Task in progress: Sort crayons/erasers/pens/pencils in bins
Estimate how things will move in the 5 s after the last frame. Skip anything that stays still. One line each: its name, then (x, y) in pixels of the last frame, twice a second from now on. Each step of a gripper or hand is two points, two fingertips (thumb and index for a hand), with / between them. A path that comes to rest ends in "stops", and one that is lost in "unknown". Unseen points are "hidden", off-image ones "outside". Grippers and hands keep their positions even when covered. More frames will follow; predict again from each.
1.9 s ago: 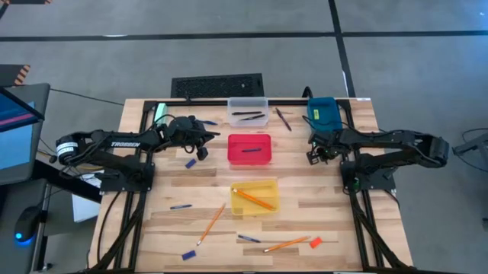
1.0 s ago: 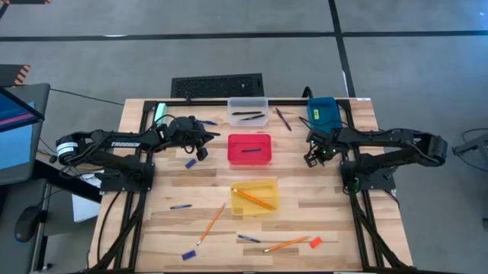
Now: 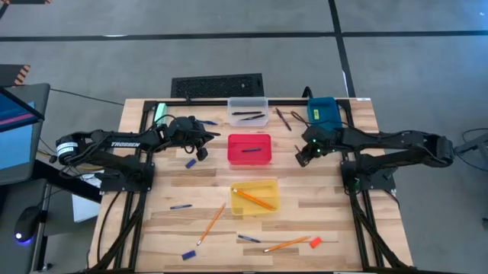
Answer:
blue crayon: (302, 154) (265, 136) (260, 139) (254, 141) (250, 143) stops
robot's left gripper: (214, 137)/(214, 137) (213, 138)/(213, 138) (213, 138)/(213, 138) (213, 139)/(213, 139) (213, 139)/(213, 139) (208, 155)/(208, 155) (187, 162)/(189, 165) (186, 158)/(192, 167) (186, 161)/(191, 168) (189, 164)/(190, 167) (195, 161)/(196, 163)
robot's right gripper: (298, 154)/(299, 153) (263, 137)/(263, 136) (250, 144)/(251, 143) (248, 148)/(248, 147) (252, 144)/(253, 139) (272, 143)/(273, 143) (280, 150)/(280, 150) stops

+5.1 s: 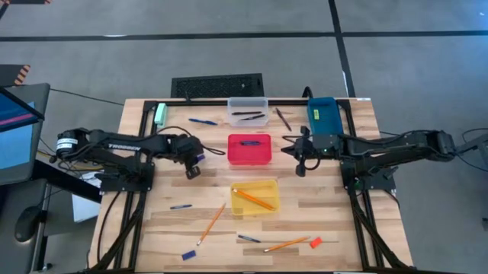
blue eraser: (200, 158) (215, 142) (231, 126) (234, 125) (236, 125) (236, 125) hidden hidden hidden hidden hidden
robot's left gripper: (198, 158)/(199, 160) (220, 136)/(221, 139) (228, 127)/(230, 129) (232, 126)/(234, 128) (235, 125)/(237, 127) (234, 125)/(237, 131) (227, 126)/(232, 135) (224, 136)/(227, 141) stops
robot's right gripper: (281, 150)/(281, 150) (265, 140)/(266, 139) (240, 130)/(243, 125) (235, 123)/(238, 118) (234, 121)/(236, 119) (234, 121)/(235, 120) (238, 117)/(239, 116) (273, 108)/(274, 107) (317, 102)/(318, 102) (318, 107)/(318, 106) (312, 105)/(314, 104)

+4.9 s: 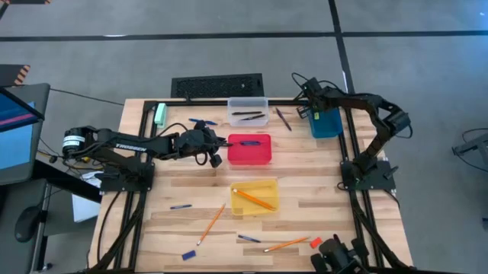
robot's left gripper: (226, 139)/(226, 140) (225, 140)/(226, 141) (225, 140)/(226, 141) (225, 140)/(226, 141) (225, 140)/(225, 142) (224, 141)/(225, 142) (224, 141)/(225, 142) (224, 142)/(225, 143) (225, 143)/(226, 144) (224, 149)/(224, 150) (211, 158)/(212, 160)
robot's right gripper: (313, 106)/(314, 105) (310, 103)/(314, 102) (307, 100)/(315, 97) (308, 103)/(316, 100) (314, 107)/(323, 103) (327, 112)/(327, 111) (319, 127)/(319, 127) (313, 126)/(313, 126) (306, 119)/(306, 119) (282, 135)/(282, 135) (278, 148)/(278, 148)

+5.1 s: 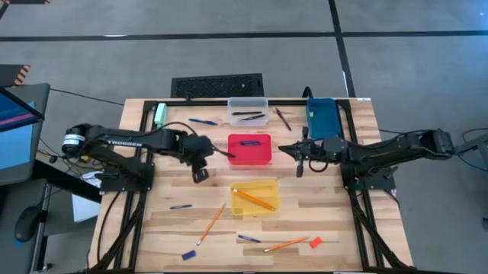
blue crayon: (181, 206) (181, 206) hidden hidden hidden hidden hidden hidden (232, 145) hidden hidden
robot's left gripper: (207, 163)/(207, 164) (188, 188)/(190, 195) (178, 202)/(181, 212) (181, 201)/(182, 211) (182, 201)/(184, 210) (182, 200)/(182, 204) (184, 195)/(184, 196) (192, 183)/(192, 184) (223, 155)/(223, 157) (251, 146)/(251, 147) (256, 149)/(256, 150)

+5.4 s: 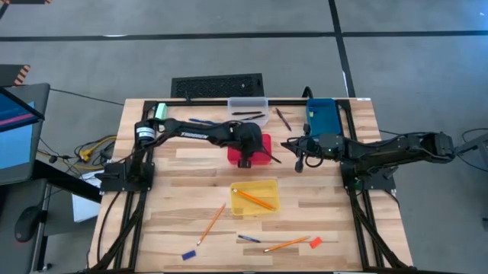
blue pen: (203, 121) hidden hidden hidden (203, 121) (203, 121) (202, 123) (201, 123) (216, 110) (242, 100) (247, 114)
hand on the left: outside outside outside outside outside outside outside outside outside (217, 272)/(220, 262) (220, 266)/(224, 250)
robot's left gripper: (255, 147)/(254, 151) (240, 141)/(240, 142) (227, 124)/(227, 124) (218, 126)/(218, 126) (205, 120)/(205, 120) (204, 119)/(204, 125) (203, 121)/(202, 126) (198, 128)/(198, 129) (219, 110)/(219, 111) (245, 102)/(246, 103) (246, 112)/(246, 113)

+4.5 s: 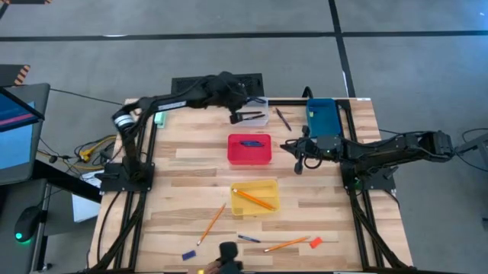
blue pen: (242, 100) (247, 114) stops
hand on the left: (217, 272)/(220, 262) (220, 266)/(224, 250) (219, 266)/(224, 250) outside outside outside outside outside outside outside outside
robot's left gripper: (245, 102)/(246, 103) (246, 112)/(246, 113) (246, 112)/(247, 114) (243, 105)/(243, 105) (237, 123)/(237, 123) (227, 139)/(227, 139) (225, 142)/(225, 142) (226, 143)/(226, 143) (226, 149)/(226, 149) stops
robot's right gripper: (280, 147)/(280, 147) (280, 147)/(280, 147) (280, 147)/(280, 147) (280, 147)/(280, 147) (279, 150)/(279, 150) (279, 158)/(279, 158) (288, 199)/(288, 198) (288, 231)/(288, 224) (288, 251)/(288, 243) (289, 245)/(288, 239) (287, 238)/(287, 234)

